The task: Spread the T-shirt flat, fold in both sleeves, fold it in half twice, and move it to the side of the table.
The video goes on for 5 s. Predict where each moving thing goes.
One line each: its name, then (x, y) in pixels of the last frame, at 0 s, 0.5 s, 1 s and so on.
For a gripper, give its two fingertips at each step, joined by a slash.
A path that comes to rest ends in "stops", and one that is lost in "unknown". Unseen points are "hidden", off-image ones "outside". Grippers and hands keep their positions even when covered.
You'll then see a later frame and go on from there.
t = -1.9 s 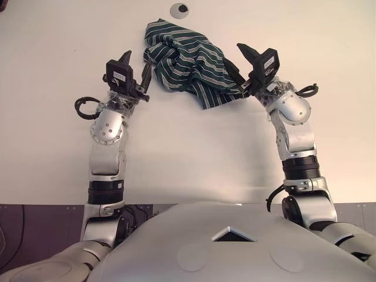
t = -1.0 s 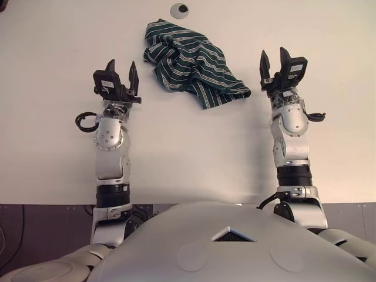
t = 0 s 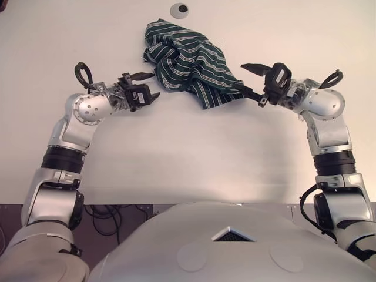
green striped T-shirt: (193, 63) (193, 63) (193, 63) (197, 62) (203, 46) (203, 15) (206, 9) (207, 7) (209, 21) (213, 54) (212, 77)
left gripper: (160, 93)/(155, 75) (163, 86)/(160, 73) (165, 79)/(165, 72) (164, 54)/(165, 50) (161, 23)/(160, 19) outside outside outside outside outside (154, 9)/(157, 13)
right gripper: (233, 85)/(240, 66) (235, 85)/(240, 72) (237, 86)/(240, 78) (241, 65)/(242, 61) (244, 33)/(246, 29) outside outside outside outside outside (236, 2)/(238, 0)

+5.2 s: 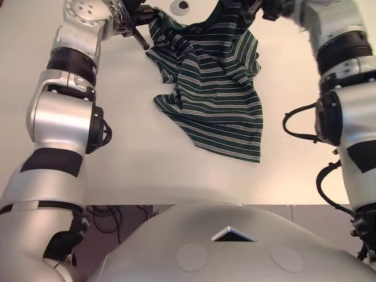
green striped T-shirt: (210, 83) (208, 82) (206, 82) (206, 83) (207, 80) (206, 76) (207, 75) (208, 76) (211, 77) (214, 78) (217, 79)
left gripper: (154, 9)/(157, 13) (147, 4)/(150, 8) (132, 8)/(139, 12) (139, 31)/(144, 36) (140, 47)/(145, 50) (130, 54)/(136, 57) (123, 27)/(130, 28) (139, 88)/(144, 93) (148, 106)/(153, 111) (156, 112)/(161, 118) (173, 119)/(177, 125)
right gripper: (236, 2)/(238, 0) (223, 4)/(226, 1) (250, 6)/(257, 2) (250, 28)/(255, 23) (253, 44)/(258, 40) (271, 50)/(276, 46) (264, 22)/(271, 19) (234, 122)/(235, 115) (239, 136)/(239, 129) (254, 129)/(253, 122) (250, 117)/(250, 110)

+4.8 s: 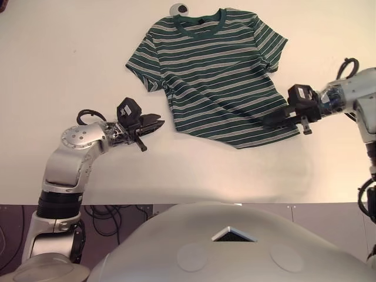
green striped T-shirt: (216, 78) (219, 79) (220, 80) (220, 80) (220, 80) (220, 81) (220, 84) (217, 85) (205, 84) (197, 84) (200, 90)
left gripper: (161, 116)/(165, 122) (191, 124)/(194, 129) (223, 100)/(228, 109) (188, 123)/(192, 130) (190, 129)/(193, 134) (201, 133)/(205, 140) (158, 85)/(164, 90) (150, 68)/(156, 71) (142, 57)/(148, 60) (133, 28)/(139, 33) (116, 42)/(124, 44)
right gripper: (262, 125)/(261, 118) (233, 106)/(234, 98) (236, 98)/(237, 90) (234, 111)/(234, 102) (235, 106)/(236, 97) (238, 95)/(239, 86) (233, 98)/(234, 90) (228, 87)/(231, 80) (231, 90)/(233, 82) (231, 125)/(232, 119) (237, 117)/(239, 110)

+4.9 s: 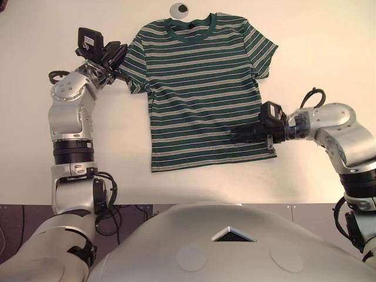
green striped T-shirt: (200, 90) (200, 90) (200, 90) (200, 90) (200, 90) (200, 90) (200, 90) (200, 90) (200, 90) (196, 89) (192, 89)
left gripper: (120, 41)/(127, 43) (103, 45)/(110, 45) (100, 49)/(107, 49) (96, 57)/(104, 56) (109, 59)/(115, 56) (117, 61)/(122, 58) (116, 61)/(121, 58) (113, 60)/(118, 56) (114, 59)/(117, 57) (126, 47)/(130, 45) (137, 34)/(144, 33)
right gripper: (229, 139)/(230, 132) (270, 30)/(274, 26) (266, 35)/(273, 32) (261, 41)/(269, 37) (252, 44)/(261, 39) (246, 45)/(255, 40) (245, 44)/(254, 39) (245, 44)/(254, 39) (245, 43)/(254, 38) (246, 42)/(254, 37) (246, 40)/(255, 36)

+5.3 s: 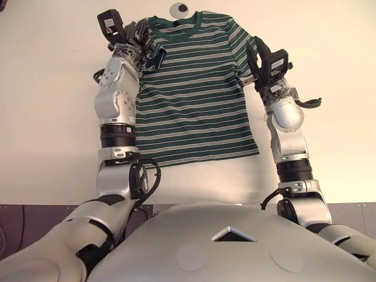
left gripper: (133, 22)/(145, 18) (101, 37)/(112, 31) (95, 42)/(106, 36) (97, 42)/(107, 37) (96, 41)/(106, 36) (95, 41)/(106, 35) (95, 41)/(105, 35) (98, 43)/(108, 37) (101, 49)/(110, 43) (112, 71)/(117, 68) (130, 133)/(133, 131)
right gripper: (246, 40)/(255, 36) (255, 31)/(259, 25) (258, 39)/(261, 34) (257, 44)/(260, 39) (250, 46)/(253, 41) (247, 45)/(250, 41) (251, 34)/(254, 31) (208, 32)/(210, 29) (207, 43)/(210, 38) (245, 53)/(251, 48) (255, 125)/(258, 120)

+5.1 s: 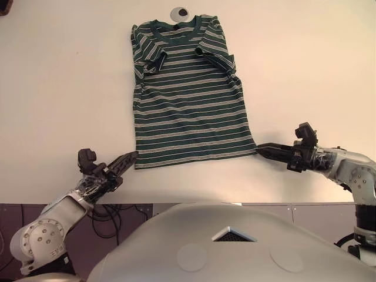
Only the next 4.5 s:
green striped T-shirt: (188, 94) (189, 95) (188, 95) (190, 95) (190, 100) (191, 113) (188, 80) (186, 71) stops
left gripper: (136, 154)/(138, 152) (135, 159)/(137, 156) (143, 163)/(146, 160) (145, 164)/(147, 162) (151, 166)/(153, 163) (150, 158)/(152, 154) (114, 37)/(116, 33) (123, 36)/(126, 33) (116, 29)/(122, 27) (111, 49)/(115, 46)
right gripper: (255, 150)/(257, 146) (259, 146)/(262, 141) (249, 153)/(255, 147) (251, 152)/(254, 148) (250, 158)/(252, 155) (250, 157)/(253, 154) (251, 18)/(254, 14) (241, 20)/(243, 14) (230, 16)/(229, 10) (223, 45)/(227, 39)

